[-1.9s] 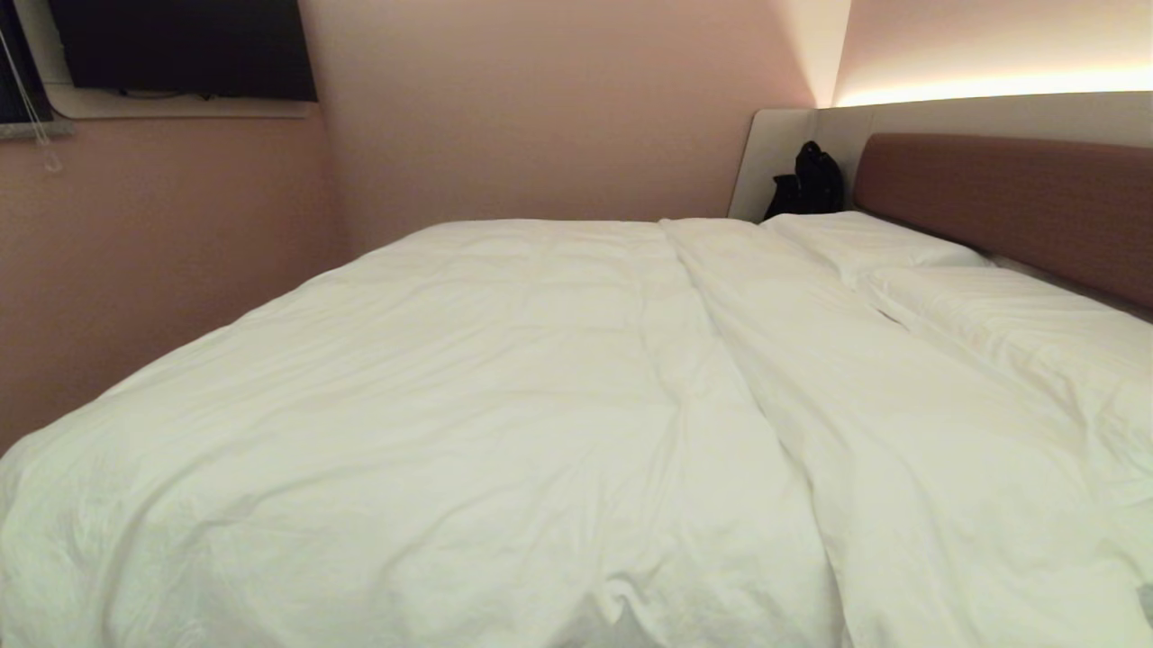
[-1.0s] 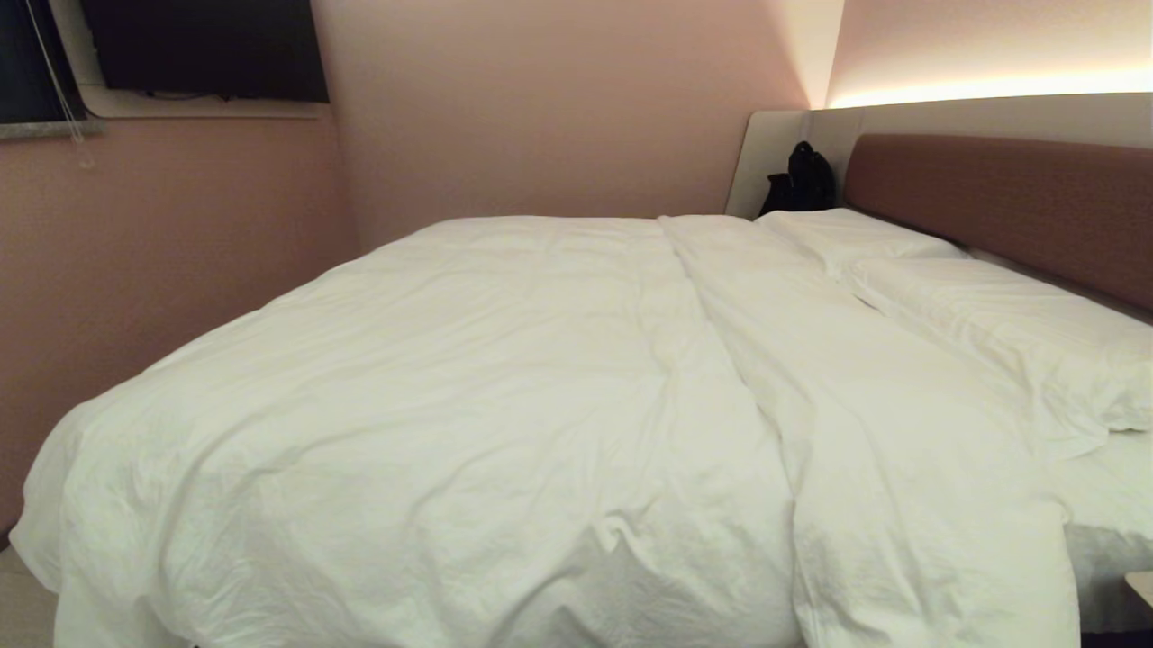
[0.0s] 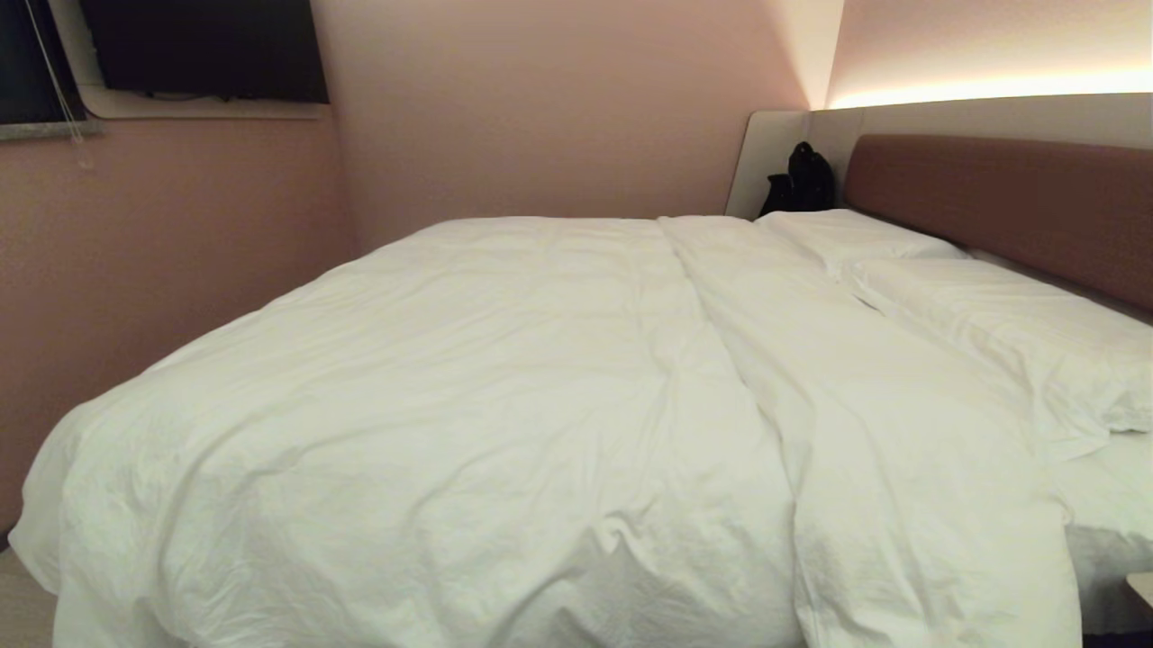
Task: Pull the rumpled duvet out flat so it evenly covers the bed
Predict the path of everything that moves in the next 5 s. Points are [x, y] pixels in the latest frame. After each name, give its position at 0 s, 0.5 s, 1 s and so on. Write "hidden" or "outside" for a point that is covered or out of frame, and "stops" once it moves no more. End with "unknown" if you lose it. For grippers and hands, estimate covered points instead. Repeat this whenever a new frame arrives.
robot's right gripper: outside [1067, 557] [1064, 595] [1061, 523] [1077, 490] [1057, 527] [1036, 546] [1026, 560] [1060, 587] [1084, 600] [1080, 634]

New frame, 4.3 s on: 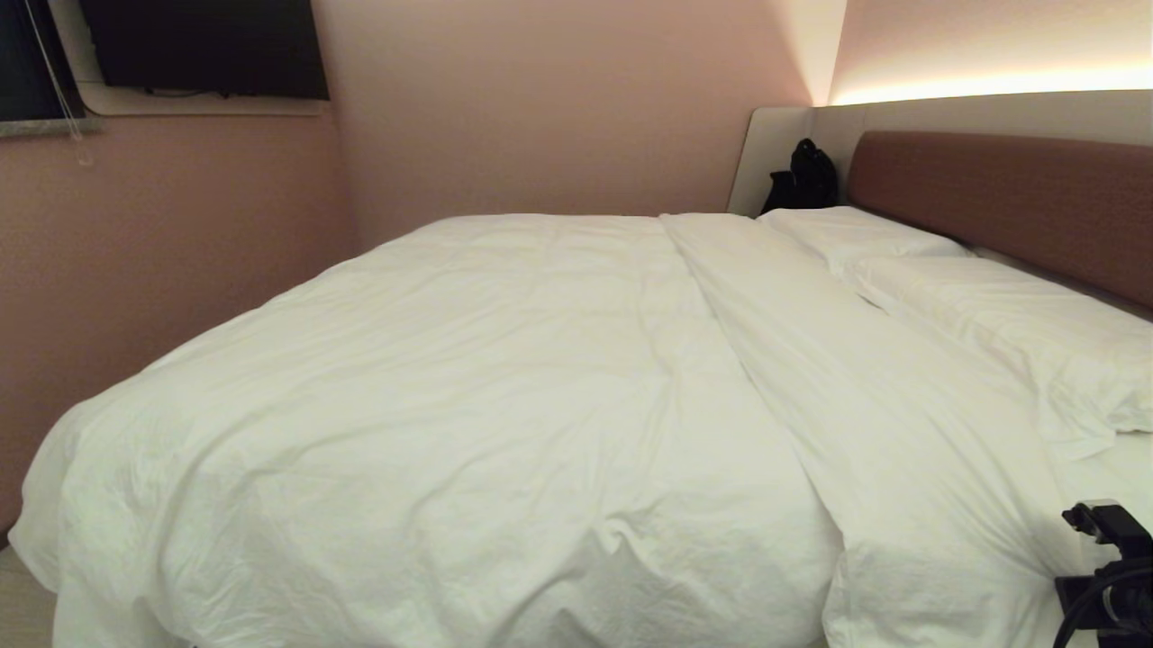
robot's right gripper: [1084, 598] [1083, 619] [1087, 633] [1122, 602] outside [1150, 223] outside outside stops

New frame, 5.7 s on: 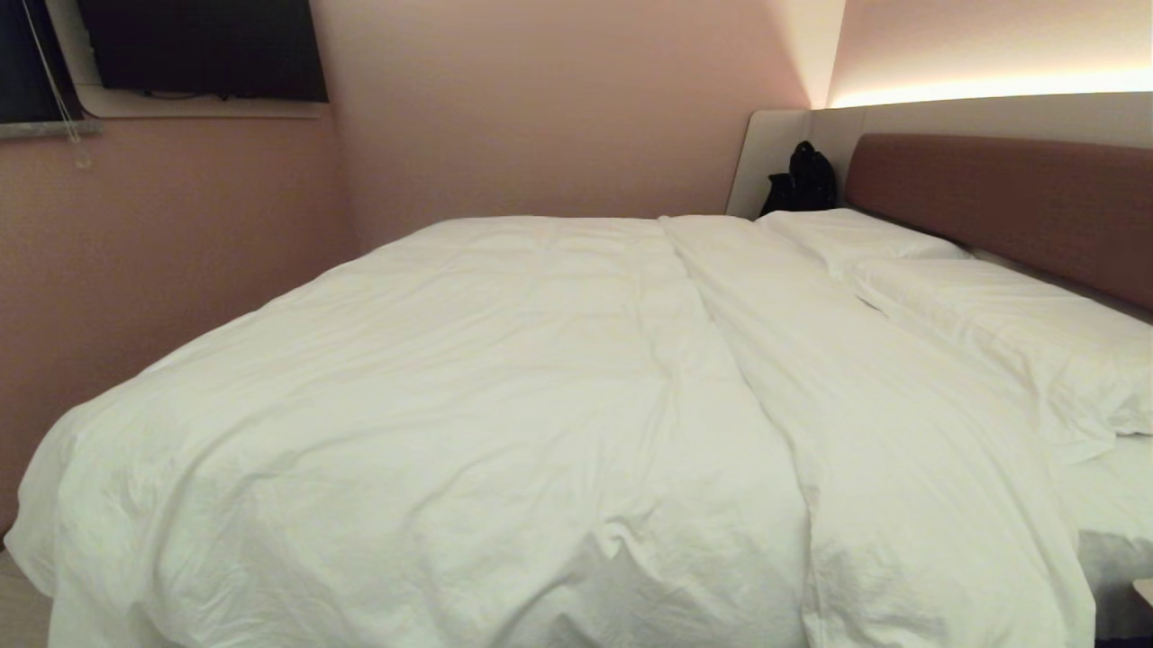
white duvet: [566, 446] [566, 446] [566, 446] [574, 448] [582, 450] [630, 450] [672, 447] [703, 444] [731, 441] [758, 439] [784, 437]

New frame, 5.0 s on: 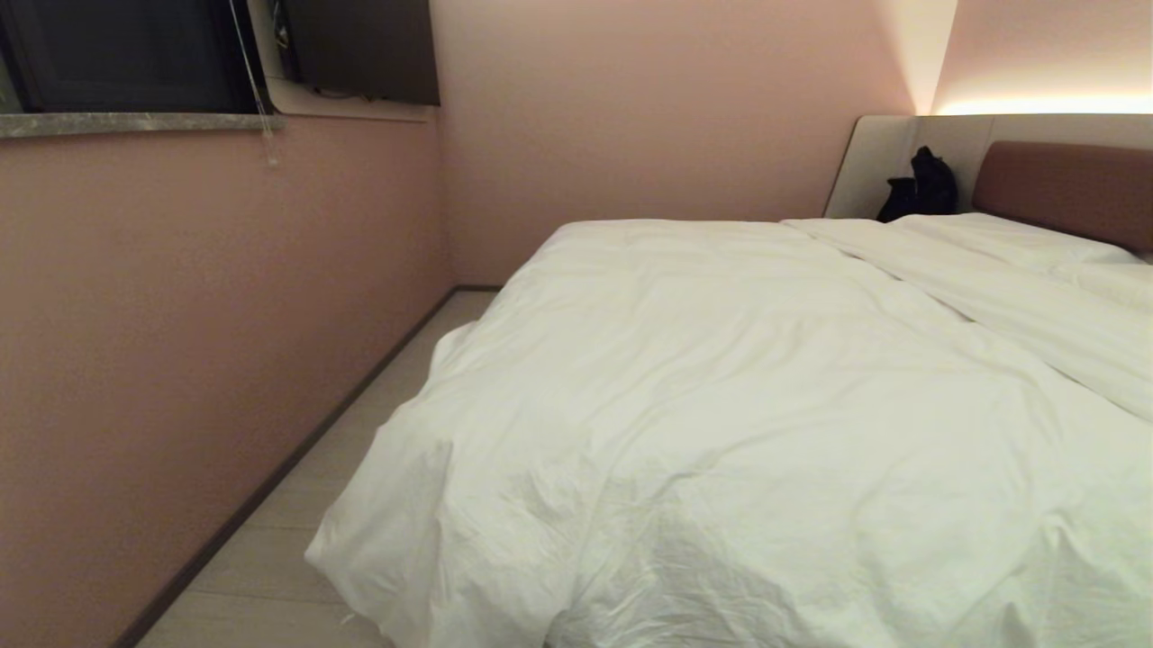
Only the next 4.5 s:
white duvet: [784, 437] [807, 436] [828, 434] [849, 434] [868, 434] [867, 423] [864, 411] [861, 401] stops

